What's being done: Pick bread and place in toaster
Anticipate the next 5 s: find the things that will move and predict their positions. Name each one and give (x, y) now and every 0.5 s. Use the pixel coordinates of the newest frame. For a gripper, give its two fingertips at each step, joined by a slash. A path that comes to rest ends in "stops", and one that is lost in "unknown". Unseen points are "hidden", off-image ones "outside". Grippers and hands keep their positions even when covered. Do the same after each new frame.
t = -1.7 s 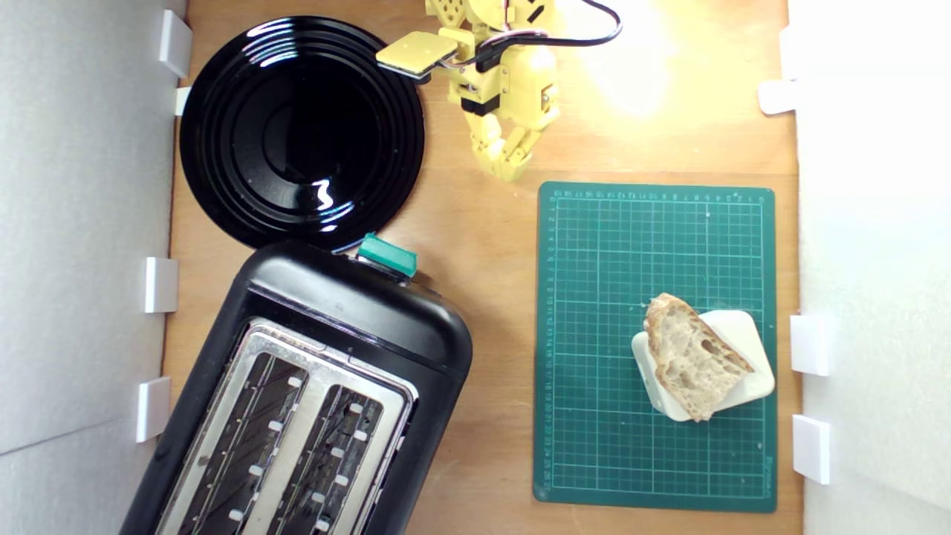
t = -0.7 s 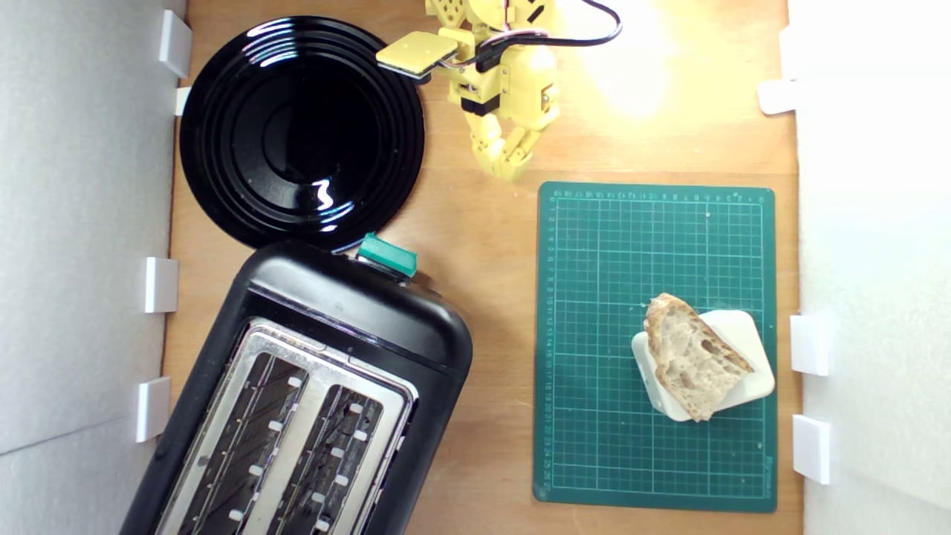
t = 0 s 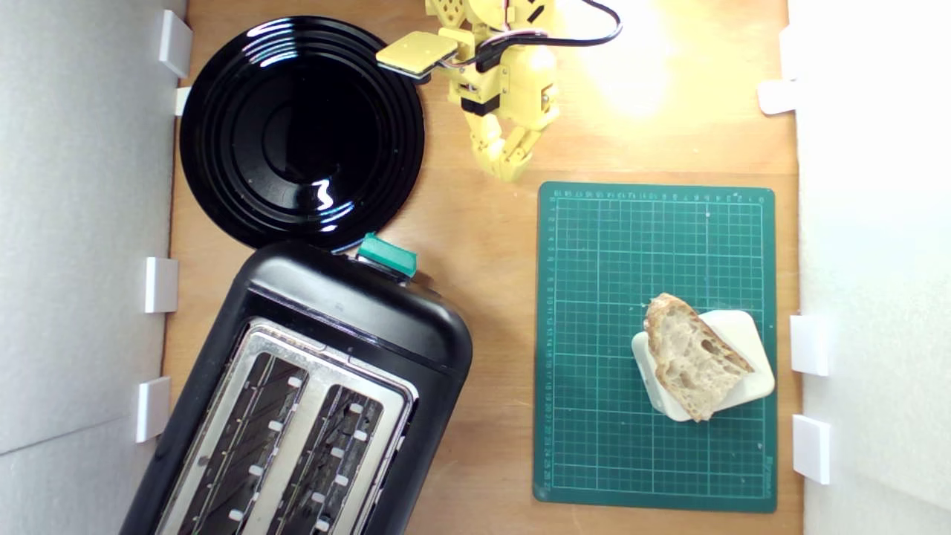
robot's right gripper: (503, 176)/(499, 174) (503, 176)/(499, 174) (503, 176)/(499, 174) (503, 176)/(499, 174) (504, 176)/(501, 173) (505, 176)/(502, 173) (504, 169)/(500, 166) (523, 202)/(520, 199) (534, 224)/(531, 222) (555, 233)/(552, 232) (584, 226)/(581, 225)

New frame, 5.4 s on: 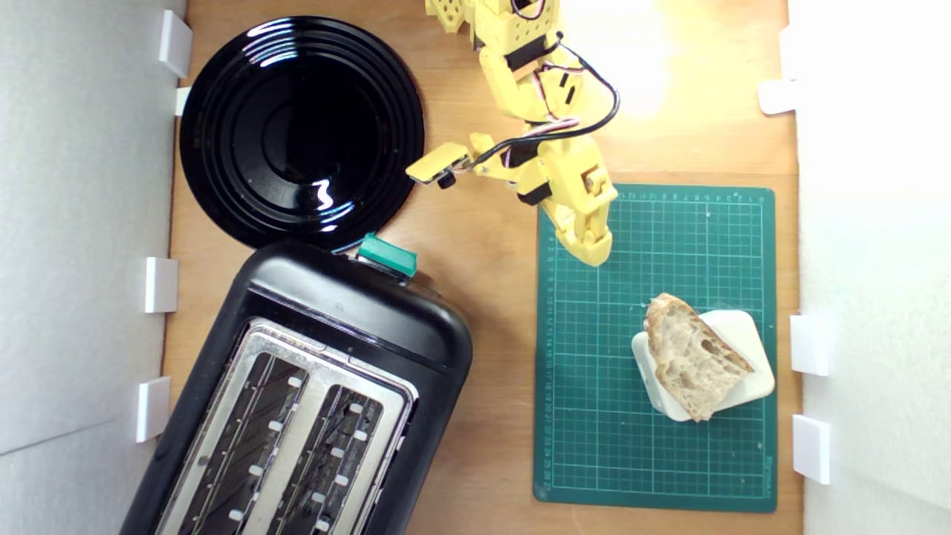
robot's right gripper: (590, 242)/(587, 241) (620, 249)/(611, 248) (642, 277)/(615, 270) (659, 278)/(618, 274) (677, 279)/(636, 280) (680, 298)/(640, 298) (690, 303)/(648, 303) (703, 312)/(660, 313) (705, 313)/(663, 315) (703, 315)/(659, 317) (695, 313)/(661, 314)

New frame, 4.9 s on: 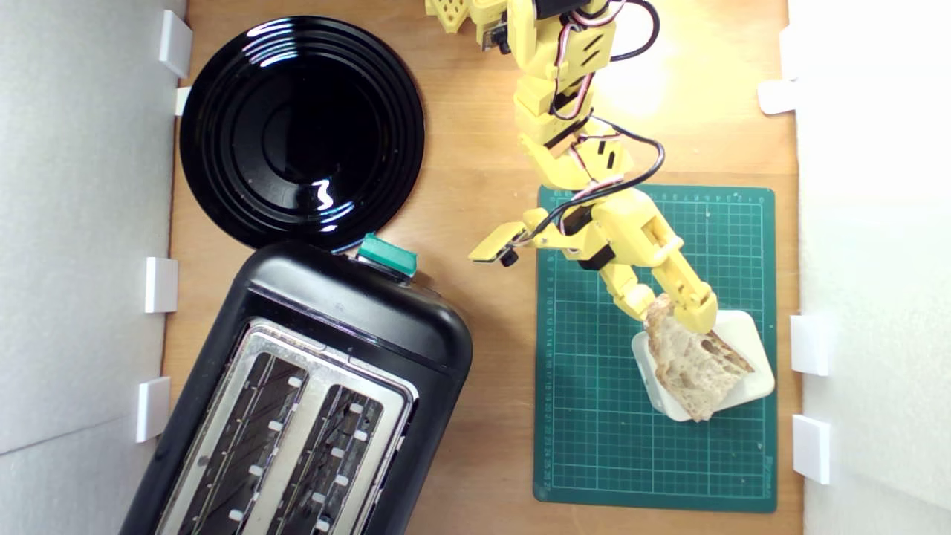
slice of bread: (694, 357) (694, 360) (694, 366) (691, 386) (717, 416) (698, 435) (640, 389) (481, 376) (321, 357) (300, 327) (314, 291)
robot's right gripper: (697, 313)/(661, 315) (685, 308)/(662, 309) (680, 305)/(665, 307) (683, 325)/(667, 324) (698, 366)/(673, 370) (701, 353)/(666, 369) (664, 302)/(595, 320) (527, 303)/(459, 301) (388, 297)/(330, 280) (355, 284)/(307, 260) (366, 241)/(327, 216)

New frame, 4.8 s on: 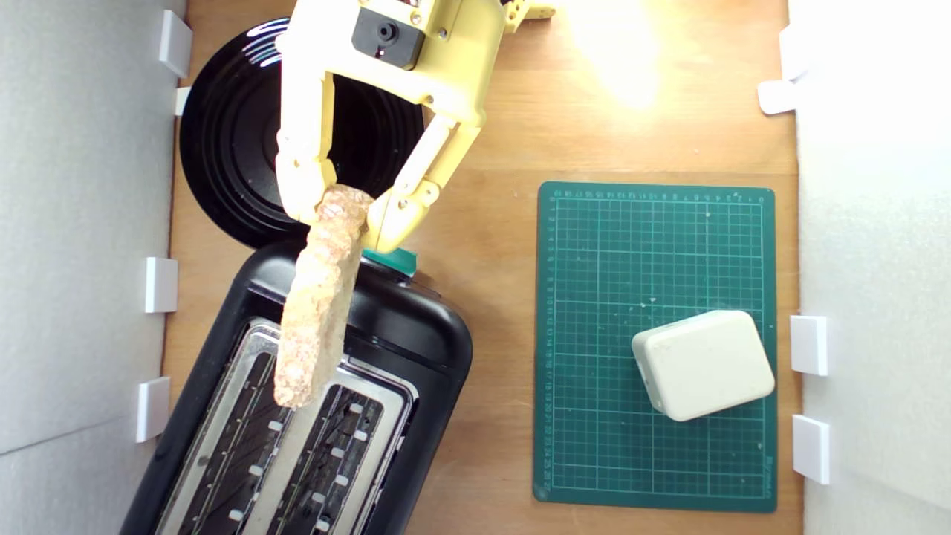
slice of bread: (319, 300) (305, 276) (303, 283) (301, 289) (291, 286) (278, 282) (273, 304) (268, 326) (264, 343) (253, 339) (251, 347)
robot's right gripper: (364, 262)/(323, 238) (355, 228)/(315, 202) (359, 213)/(321, 188) (355, 216)/(316, 190) (331, 232)/(294, 204) (328, 216)/(294, 187) (323, 233)/(289, 204) (305, 274)/(270, 244) (308, 293)/(274, 264) (290, 288)/(258, 258) (293, 303)/(262, 273)

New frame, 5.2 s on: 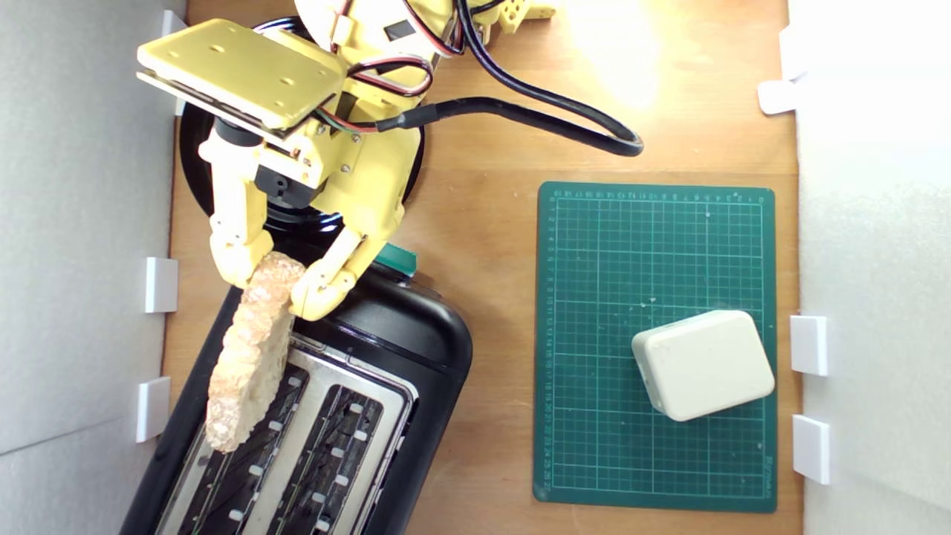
slice of bread: (254, 354) (251, 393) (250, 415) (251, 425) (248, 438) (251, 436) (260, 437) stops
robot's right gripper: (293, 307)/(262, 278) (299, 339)/(269, 312) (315, 355)/(286, 330) (326, 359)/(299, 335) (317, 376)/(290, 353) (324, 387)/(282, 351) (342, 399)/(291, 356) (342, 379)/(275, 332) (532, 315)/(455, 277) (601, 250)/(548, 216) (582, 194)/(550, 176)

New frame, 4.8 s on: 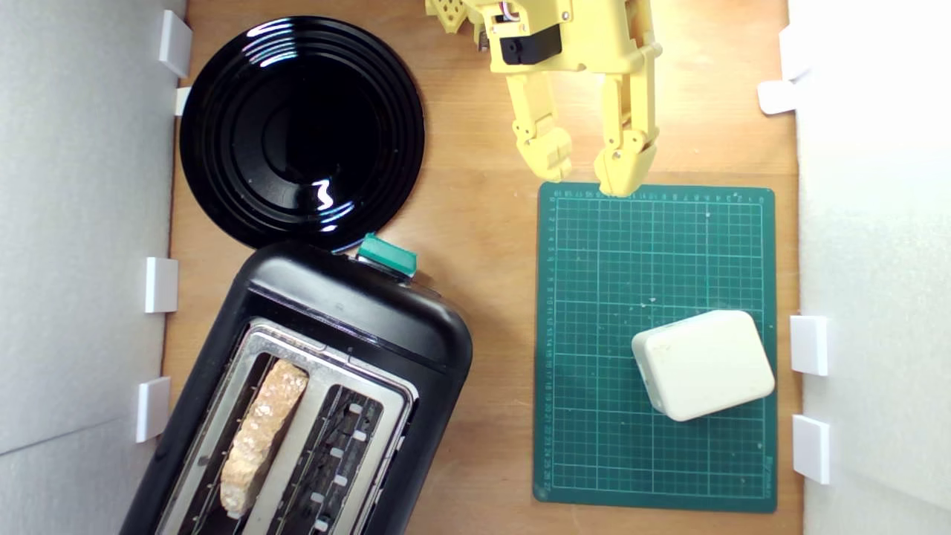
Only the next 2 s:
robot's right gripper: (604, 218)/(554, 189) (559, 167)/(543, 158) (545, 156)/(538, 152) (518, 156)/(516, 155) (510, 155)/(508, 153)

